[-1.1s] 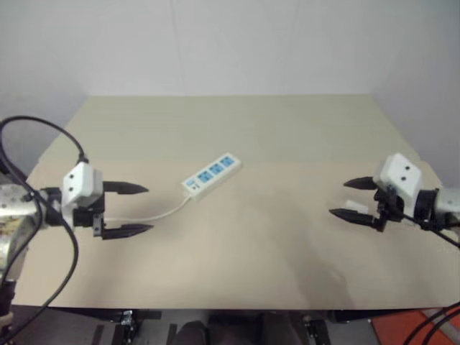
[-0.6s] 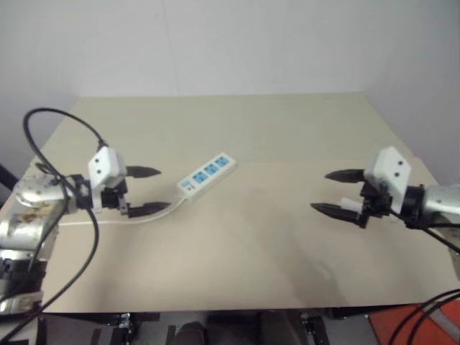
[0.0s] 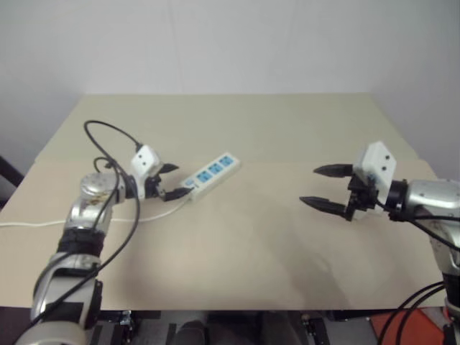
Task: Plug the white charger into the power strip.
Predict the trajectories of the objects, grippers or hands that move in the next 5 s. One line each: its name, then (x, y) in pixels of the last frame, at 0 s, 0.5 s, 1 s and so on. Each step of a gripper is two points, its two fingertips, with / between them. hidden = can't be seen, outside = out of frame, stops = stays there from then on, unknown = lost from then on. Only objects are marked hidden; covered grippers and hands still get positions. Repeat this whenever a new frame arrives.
white power strip with blue sockets: (211, 176) (211, 176) (223, 195) (236, 216) (247, 228) (248, 230) (248, 233) (247, 232) (250, 233) stops
white charger: (358, 210) (358, 210) (358, 210) (358, 210) (358, 210) (355, 210) (351, 209) (335, 198) (251, 188) (233, 211) (229, 219)
left gripper: (180, 167)/(194, 188) (191, 177)/(206, 196) (198, 190)/(210, 214) (208, 205)/(215, 233) (219, 214)/(226, 244) (220, 217)/(226, 246) (220, 220)/(226, 249) stops
right gripper: (313, 170)/(299, 198) (316, 170)/(302, 198) (328, 171)/(313, 200) (343, 175)/(328, 202) (359, 186)/(347, 207) (357, 196)/(347, 217) (349, 199)/(342, 219) (337, 189)/(328, 206) (244, 184)/(240, 193) (227, 207)/(223, 218) (224, 214)/(219, 226)

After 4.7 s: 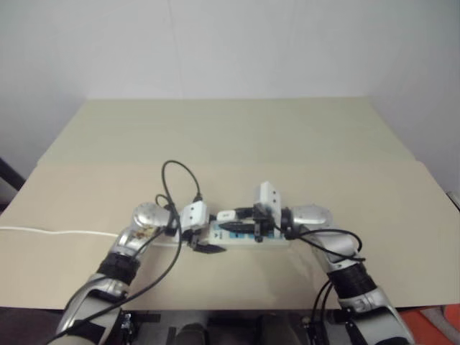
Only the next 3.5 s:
white charger: (227, 218) (230, 220) (235, 220) (240, 222) (237, 223) stops
right gripper: (222, 214)/(218, 226) (225, 215)/(220, 226) (230, 216)/(225, 227) (234, 217)/(230, 228) (231, 217)/(226, 230) (231, 216)/(227, 232) (242, 212)/(238, 231) (263, 195)/(259, 219)

